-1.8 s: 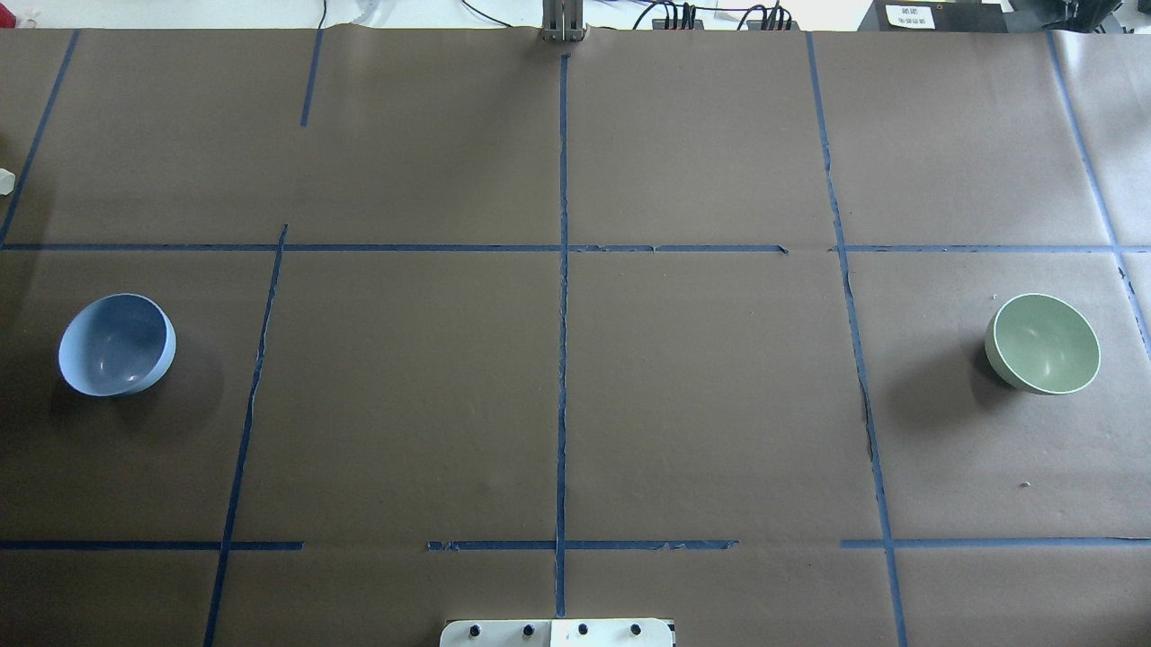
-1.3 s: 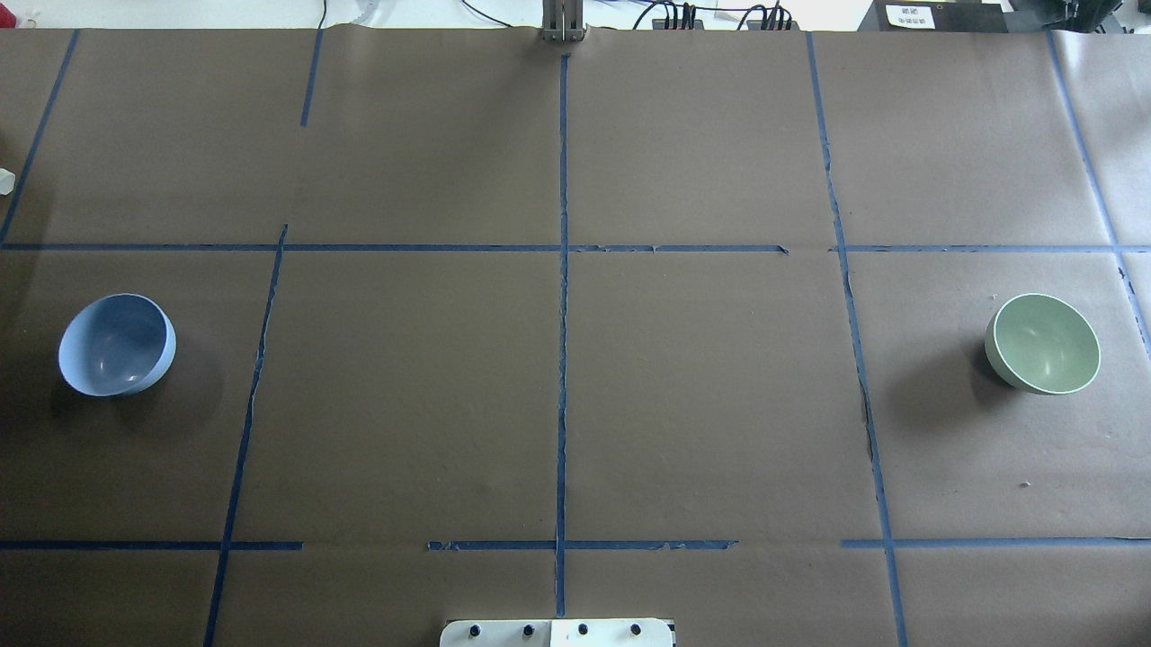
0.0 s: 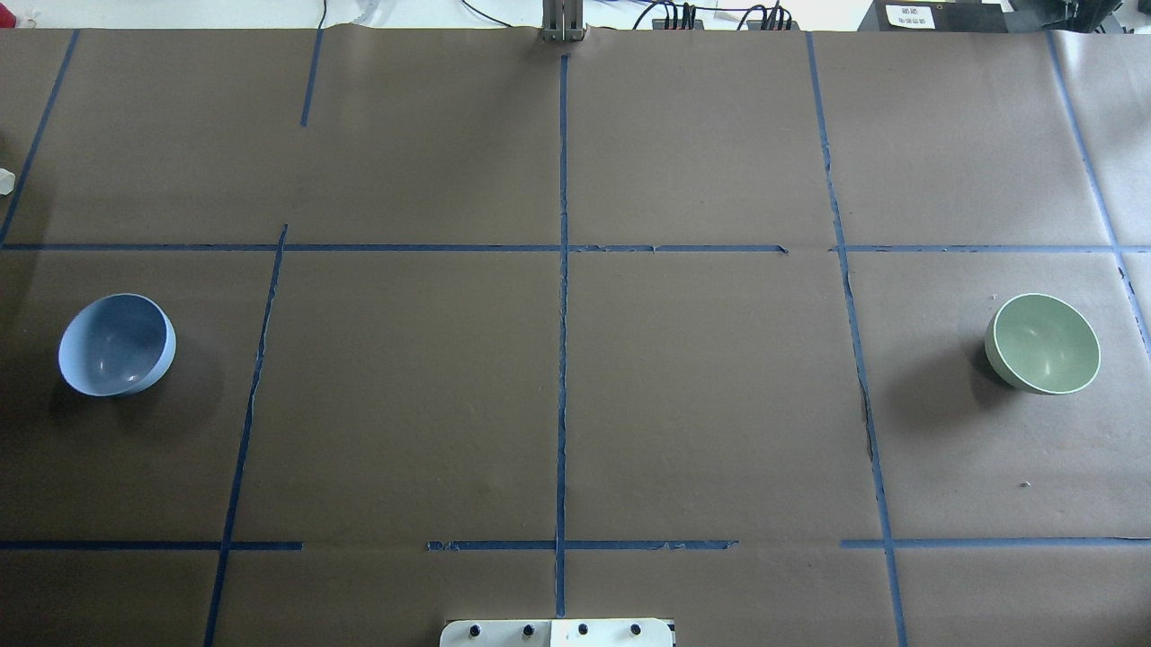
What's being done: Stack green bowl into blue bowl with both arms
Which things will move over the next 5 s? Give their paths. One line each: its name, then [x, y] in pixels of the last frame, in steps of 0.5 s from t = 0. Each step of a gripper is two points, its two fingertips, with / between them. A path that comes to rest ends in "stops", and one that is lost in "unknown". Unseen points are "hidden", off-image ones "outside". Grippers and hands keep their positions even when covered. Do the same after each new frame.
blue bowl: [117, 345] [117, 345] [117, 345] [117, 345] [117, 345] [126, 345] [228, 307] [398, 301] [533, 333] [557, 346] [558, 349]
robot's left gripper: outside outside outside/[5, 340] [26, 370]/[88, 358] [52, 371]/[101, 361] [93, 363]/[96, 362] [179, 320]/[182, 319] [375, 323]/[378, 322] [494, 361]/[497, 360] [513, 371]/[517, 370] [484, 367]/[529, 349]

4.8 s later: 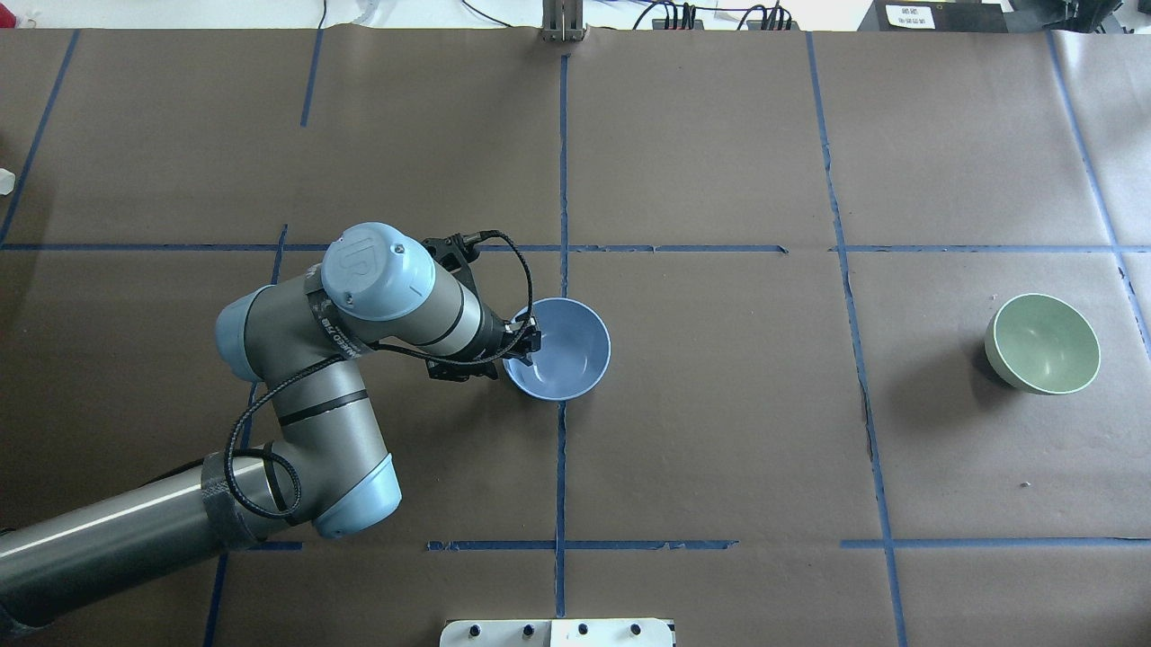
green bowl: [1043, 343] [1043, 343] [1043, 343] [1043, 343] [1043, 343] [1039, 342] [1032, 338] [941, 284] [830, 217] [678, 223] [569, 295]
robot's left gripper: [500, 372]/[525, 362] [454, 349]/[515, 323] [367, 322]/[442, 302] [259, 293]/[344, 280] [226, 292]/[313, 280] [223, 291]/[310, 281] [220, 292]/[307, 282] [212, 297]/[299, 287] [178, 284]/[266, 274] [107, 253]/[196, 252] [16, 219]/[107, 225]
robot's right gripper: outside outside outside [1137, 309]/outside [1066, 330]/[1124, 338] [1051, 346]/[1105, 353] [1055, 344]/[1063, 345] [1013, 297]/[1016, 298] [881, 235]/[883, 237] [690, 254]/[692, 256] [598, 315]/[601, 316]

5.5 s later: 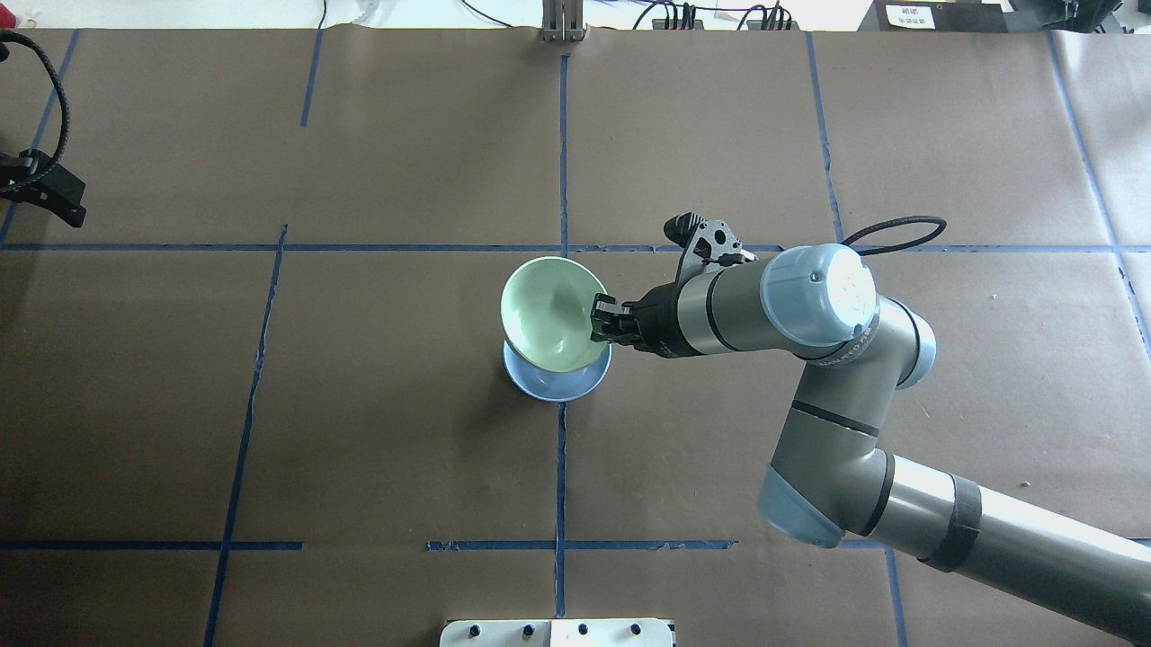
green bowl: [556, 315] [556, 337] stops
robot's left gripper: outside/[78, 219] outside/[67, 212] outside/[61, 209] outside outside outside outside outside stops
robot's right gripper: [593, 332]/[596, 333] [581, 326]/[604, 335] [590, 285]/[649, 311] [677, 255]/[745, 268] [834, 218]/[905, 214] [1058, 200]/[1119, 189] outside outside outside outside outside

